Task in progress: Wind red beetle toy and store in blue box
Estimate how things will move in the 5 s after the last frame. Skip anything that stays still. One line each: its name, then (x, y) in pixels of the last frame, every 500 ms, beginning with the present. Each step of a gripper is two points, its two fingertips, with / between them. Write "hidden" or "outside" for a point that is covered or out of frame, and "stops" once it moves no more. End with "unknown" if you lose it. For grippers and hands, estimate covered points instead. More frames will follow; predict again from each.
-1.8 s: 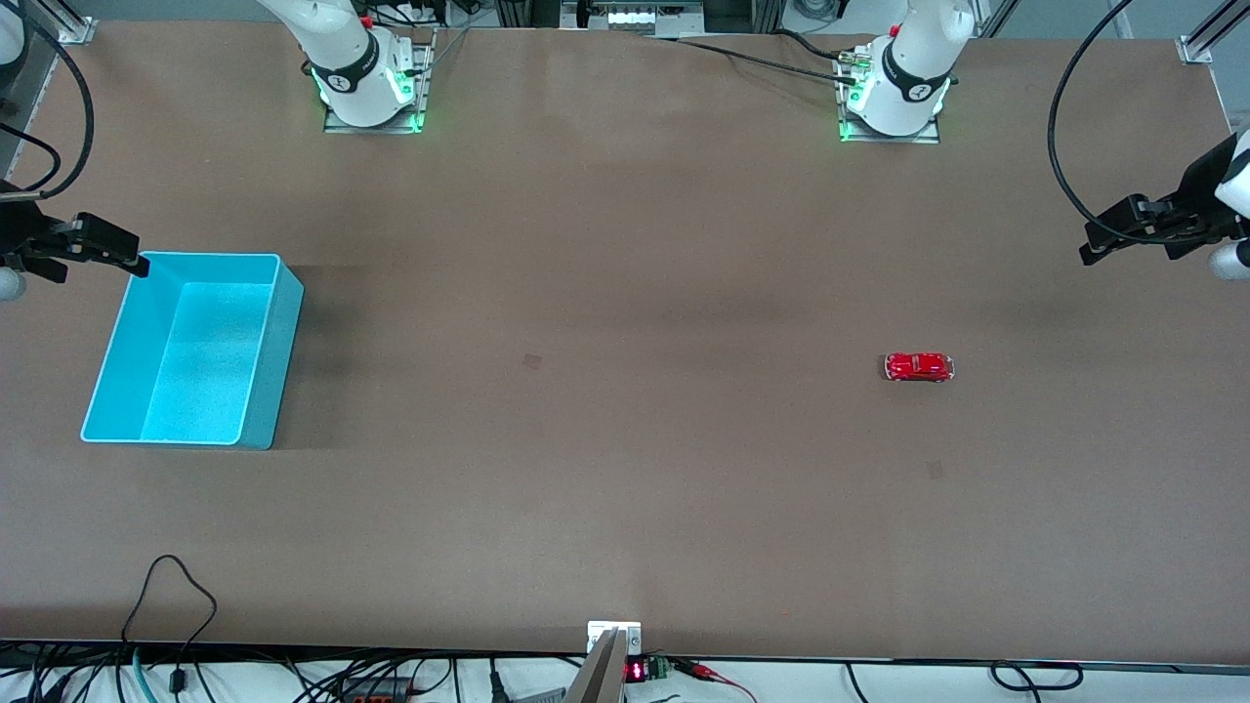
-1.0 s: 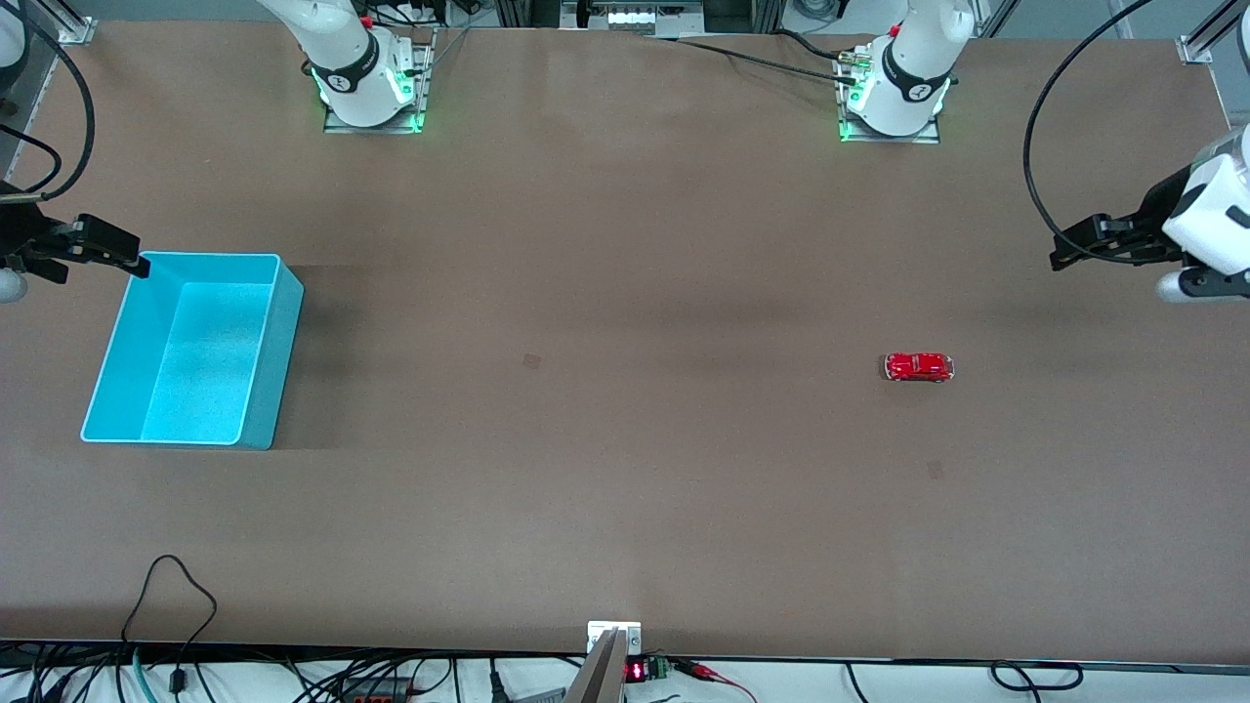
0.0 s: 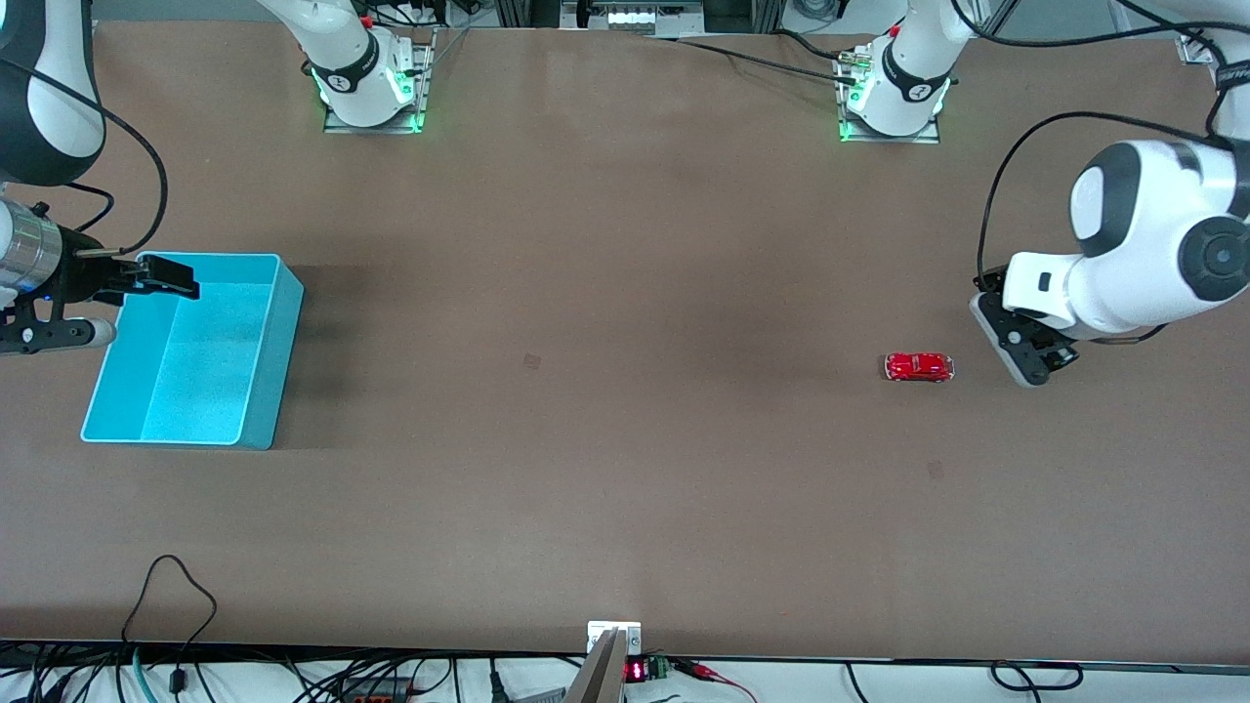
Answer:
red beetle toy car: (918, 367) (918, 367) (918, 367) (918, 367) (918, 367) (918, 367) (918, 367) (918, 367) (919, 366) (920, 365) (959, 364)
robot's left gripper: (975, 303)/(1009, 355) (963, 323)/(974, 376) (942, 331)/(952, 382) (940, 334)/(950, 383) (926, 333)/(934, 382) (923, 337)/(930, 385) (921, 342)/(927, 384) (921, 354)/(924, 377) (922, 355)/(924, 377) (922, 355)/(925, 377) (960, 354)/(962, 377)

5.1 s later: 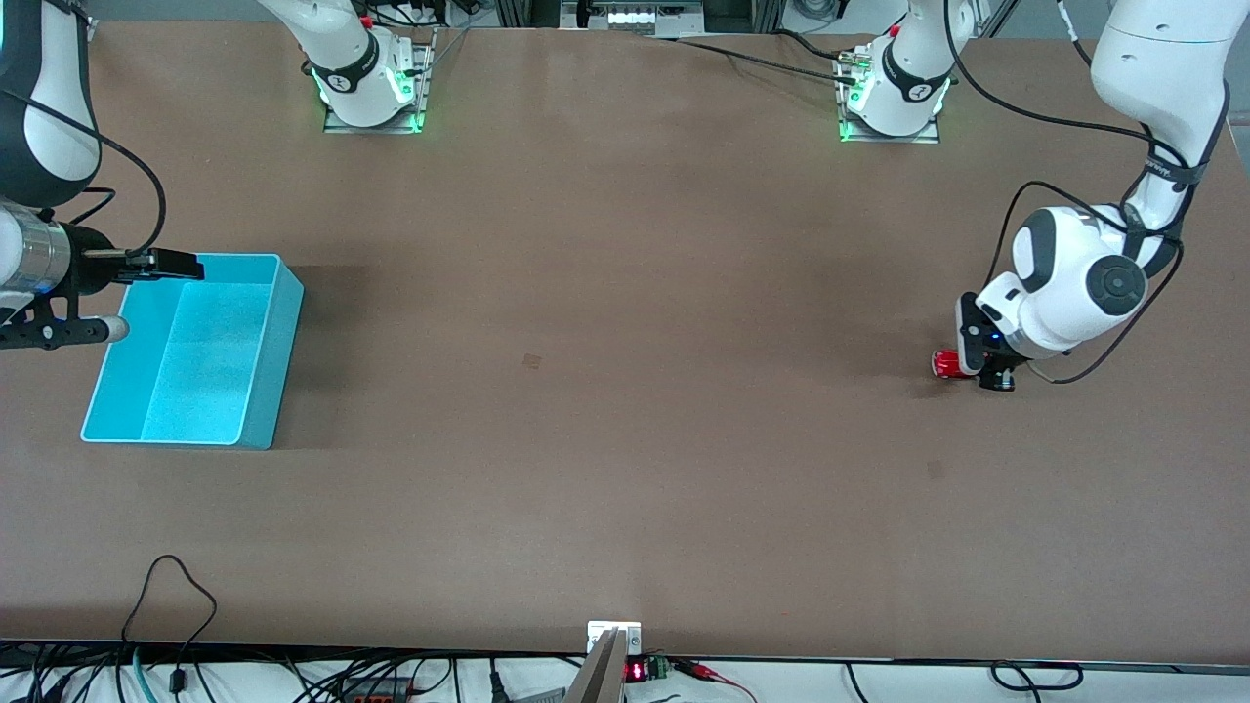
red beetle toy car: (967, 363) (1020, 359) (897, 351) (762, 343) (500, 327) (340, 315) stops
robot's left gripper: (968, 354)/(970, 376) (1025, 350)/(1027, 373) (1020, 340)/(1017, 387) (1025, 329)/(1020, 384) (1016, 341)/(1052, 391) (1058, 380)/(1125, 410) (1090, 380)/(1164, 384) (1090, 321)/(1166, 318) (1081, 308)/(1155, 303) stops
robot's right gripper: (135, 276)/(199, 272) (136, 275)/(199, 271) (136, 275)/(199, 270) (136, 275)/(199, 270) (136, 275)/(199, 270) (137, 274)/(200, 269) (164, 279)/(224, 272) (234, 299)/(288, 283) (295, 313)/(329, 271) (311, 321)/(326, 275) (326, 326)/(337, 281)

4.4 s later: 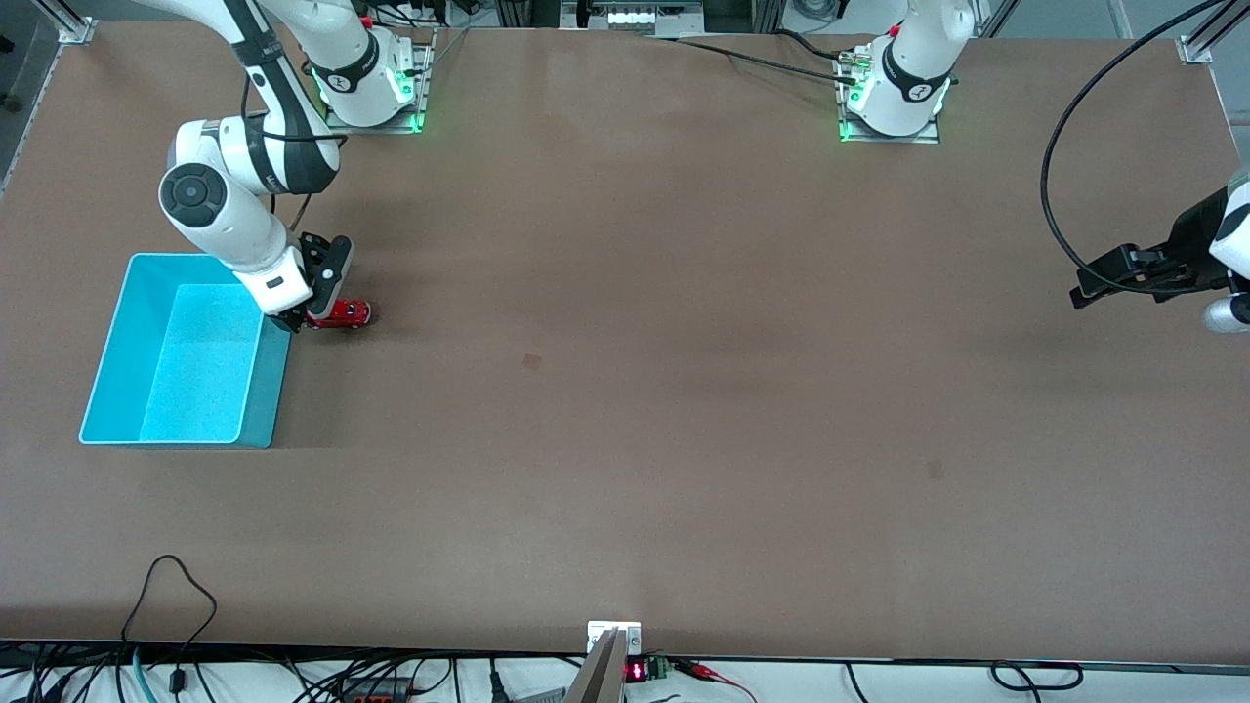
red beetle toy car: (338, 314) (339, 314) (339, 314) (340, 315) (295, 333) (220, 333) (187, 318) (206, 305) (222, 304) stops
robot's left gripper: (1076, 300)/(1150, 295) (1076, 301)/(1149, 296) (1083, 298)/(1158, 293) (1083, 288)/(1159, 283) (1079, 284)/(1155, 279) (1077, 282)/(1153, 277) (1075, 282)/(1151, 277) (1074, 279)/(1150, 275) (1077, 283)/(1153, 278) (1080, 291)/(1156, 287) (1073, 273)/(1150, 270)
robot's right gripper: (310, 321)/(330, 274) (320, 323)/(331, 278) (334, 328)/(344, 286) (341, 325)/(346, 304) (288, 340)/(303, 317) (194, 343)/(221, 330) (170, 316)/(196, 317) (203, 304)/(226, 306) (198, 307)/(233, 310) (120, 313)/(178, 317) (53, 274)/(129, 269)

